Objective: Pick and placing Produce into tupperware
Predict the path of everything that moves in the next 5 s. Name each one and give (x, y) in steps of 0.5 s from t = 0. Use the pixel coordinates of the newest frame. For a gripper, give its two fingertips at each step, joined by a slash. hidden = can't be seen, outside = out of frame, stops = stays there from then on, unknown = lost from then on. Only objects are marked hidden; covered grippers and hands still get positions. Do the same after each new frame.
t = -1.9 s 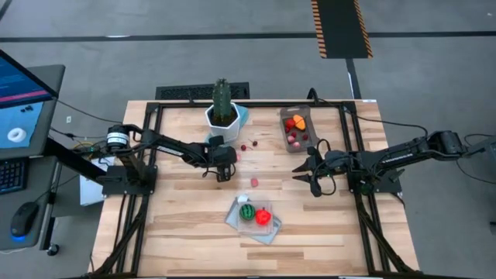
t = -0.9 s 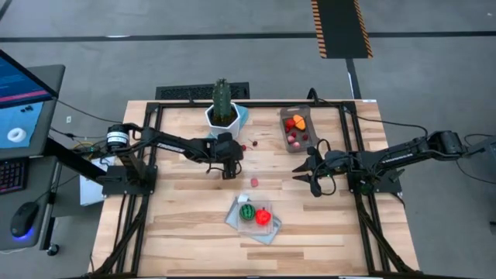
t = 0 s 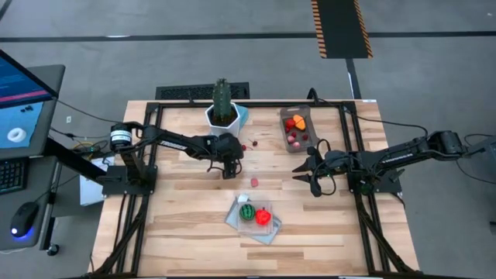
small pink radish: hidden hidden hidden hidden (272, 141) (290, 132) (294, 130) (293, 136) stops
robot's left gripper: (238, 154)/(238, 163) (236, 155)/(237, 162) (238, 156)/(239, 159) (251, 154)/(251, 157) (273, 139)/(273, 142) (289, 130)/(290, 133) (293, 126)/(293, 132) (296, 129)/(296, 138) (282, 138)/(283, 151) (239, 145)/(241, 157) (231, 146)/(233, 157)
robot's right gripper: (293, 178)/(292, 171) (293, 178)/(292, 172) (293, 178)/(292, 172) (293, 178)/(292, 172) (293, 178)/(292, 171) (293, 178)/(292, 171) (293, 178)/(292, 171) (293, 178)/(292, 172) (293, 178)/(292, 172) (301, 195)/(298, 188) (291, 180)/(289, 173)

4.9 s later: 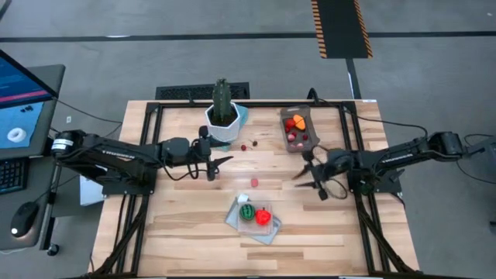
robot's left gripper: (230, 145)/(233, 157) (229, 144)/(232, 155) (221, 142)/(225, 152) (219, 140)/(223, 149) (216, 141)/(219, 151) (213, 145)/(216, 155) stops
robot's right gripper: (295, 187)/(293, 181) (294, 168)/(293, 160) (270, 155)/(270, 148) (258, 146)/(259, 140) (249, 153)/(251, 142) (249, 156)/(250, 145) (247, 154)/(248, 144) (247, 154)/(248, 144) (244, 152)/(246, 142) (240, 153)/(244, 144) (237, 154)/(243, 146)

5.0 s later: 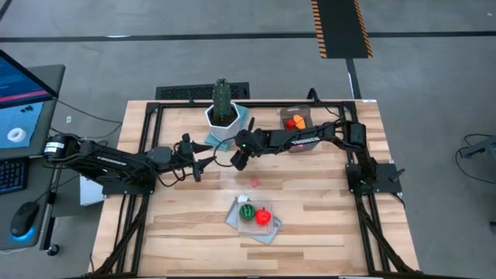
robot's right gripper: (237, 154)/(243, 146) (238, 154)/(247, 148) (234, 150)/(244, 145) (234, 152)/(243, 147) (236, 156)/(246, 150) (235, 163)/(245, 157) (238, 163)/(243, 160) (239, 162)/(241, 161) (249, 150)/(251, 149) (283, 136)/(285, 135) (297, 126)/(300, 126)

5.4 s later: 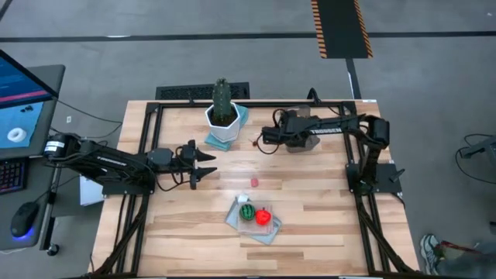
robot's left gripper: (216, 158)/(217, 168) (216, 159)/(217, 169) (216, 160)/(217, 170) (216, 165)/(216, 175) (216, 166)/(216, 177) (216, 166)/(216, 177) (216, 168)/(216, 178) (215, 168)/(216, 179) (216, 168)/(216, 178) (216, 168)/(216, 178) (215, 173)/(215, 183)
robot's right gripper: (296, 123)/(300, 122) (287, 126)/(299, 122) (250, 148)/(258, 138) (253, 143)/(260, 134) (252, 150)/(258, 141) (253, 149)/(259, 140) (250, 152)/(255, 143) (250, 149)/(252, 146) (252, 156)/(253, 153) (264, 151)/(266, 148) (286, 129)/(289, 128)

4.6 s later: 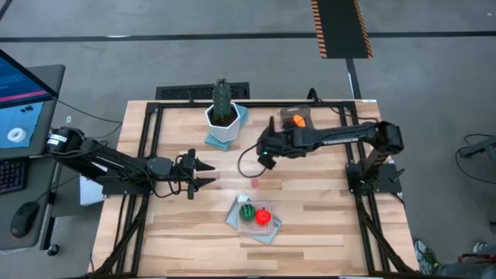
robot's right gripper: (270, 144)/(272, 142) (289, 127)/(292, 126) (296, 124)/(305, 121) (283, 139)/(294, 131) (262, 179)/(272, 169) (247, 207)/(255, 195) (239, 219)/(245, 206) (247, 215)/(255, 200) (262, 219)/(272, 205) (259, 226)/(269, 211) (258, 229)/(267, 214)

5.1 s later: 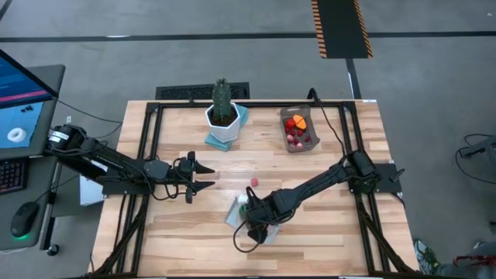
red pomegranate: hidden hidden (261, 217) (261, 215) (262, 210) (268, 189) (280, 153) (293, 125) (300, 118) (300, 119) (298, 128)
robot's right gripper: (258, 229)/(267, 214) (258, 227)/(266, 215) (261, 226)/(268, 213) (259, 226)/(266, 214) (263, 222)/(271, 209) (268, 206)/(276, 193) (276, 164)/(286, 153) (286, 129)/(299, 123) (292, 120)/(306, 116) stops

